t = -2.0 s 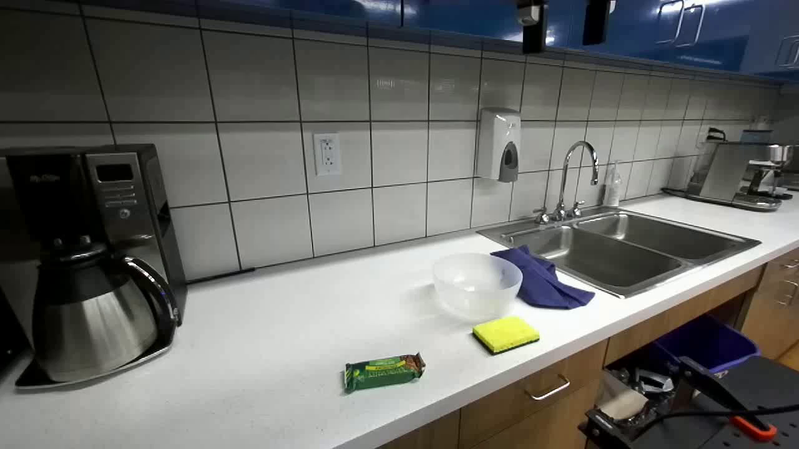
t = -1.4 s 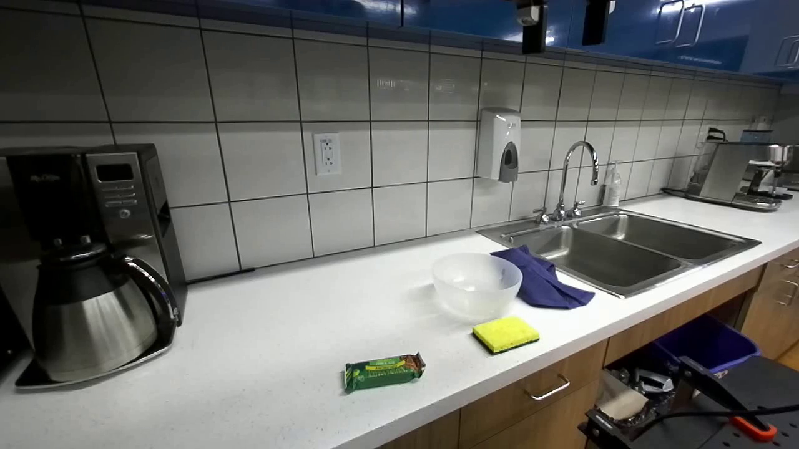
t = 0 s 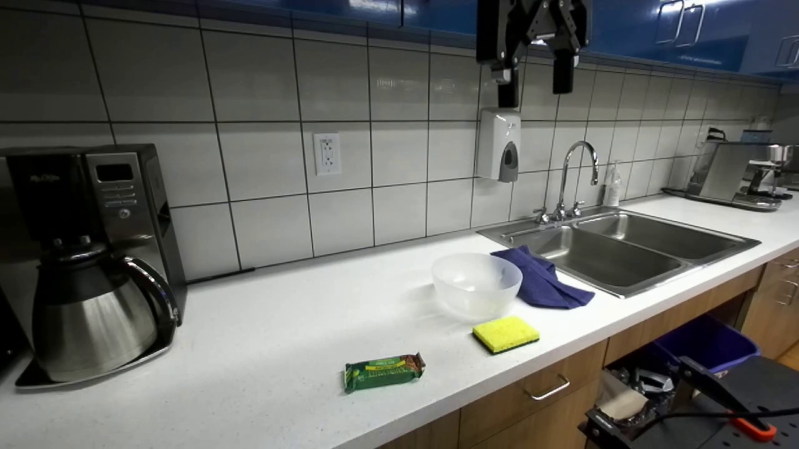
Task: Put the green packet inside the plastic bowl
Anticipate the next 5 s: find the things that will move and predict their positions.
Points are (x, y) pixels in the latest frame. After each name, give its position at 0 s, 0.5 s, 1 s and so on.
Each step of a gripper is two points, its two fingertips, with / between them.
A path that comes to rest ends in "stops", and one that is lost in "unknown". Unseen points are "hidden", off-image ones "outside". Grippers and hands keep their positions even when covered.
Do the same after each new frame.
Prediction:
gripper: (557, 93)/(510, 106) (524, 135)/(484, 153) (489, 178)/(457, 200) (465, 218)/(442, 244) (451, 255)/(434, 286) (451, 289)/(440, 325) (442, 314)/(437, 353) (434, 344)/(436, 387) (431, 353)/(434, 397) (432, 352)/(435, 395) (429, 337)/(432, 376)

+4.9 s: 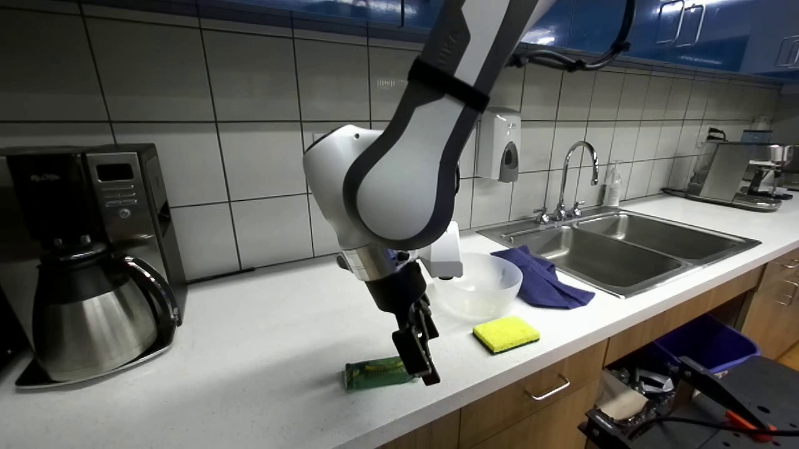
green snack packet: (383, 372) (383, 372) (383, 372) (383, 372) (383, 373) (383, 366) (382, 338) (397, 301) (441, 261) (479, 246) (490, 253)
gripper: (430, 338)/(433, 378) (414, 340)/(417, 379) (399, 348)/(402, 386) (391, 352)/(393, 390) (389, 360)/(390, 387) (390, 362)/(390, 378) (385, 333)/(384, 349) (402, 299)/(397, 313) (449, 259)/(441, 269) (491, 243)/(483, 251) (500, 255)/(490, 262)

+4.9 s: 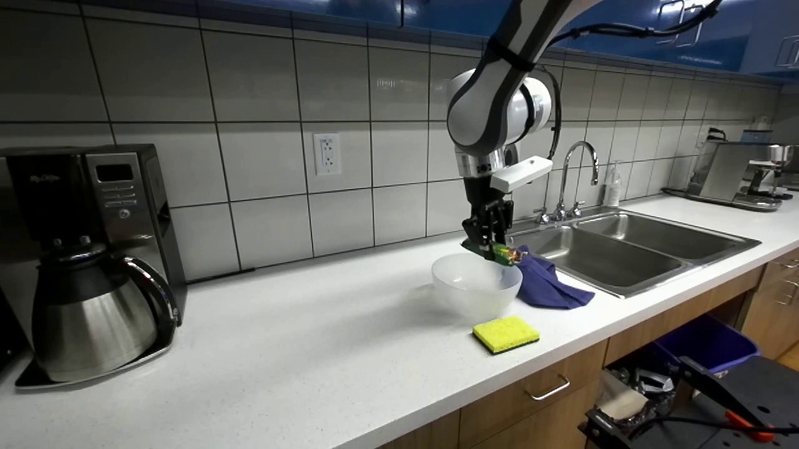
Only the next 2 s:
green snack packet: (491, 251) (484, 271) (477, 297) stops
gripper: (501, 252)/(491, 259) (493, 272)/(481, 278) (491, 270)/(467, 281) (495, 257)/(464, 269) (520, 265)/(483, 278)

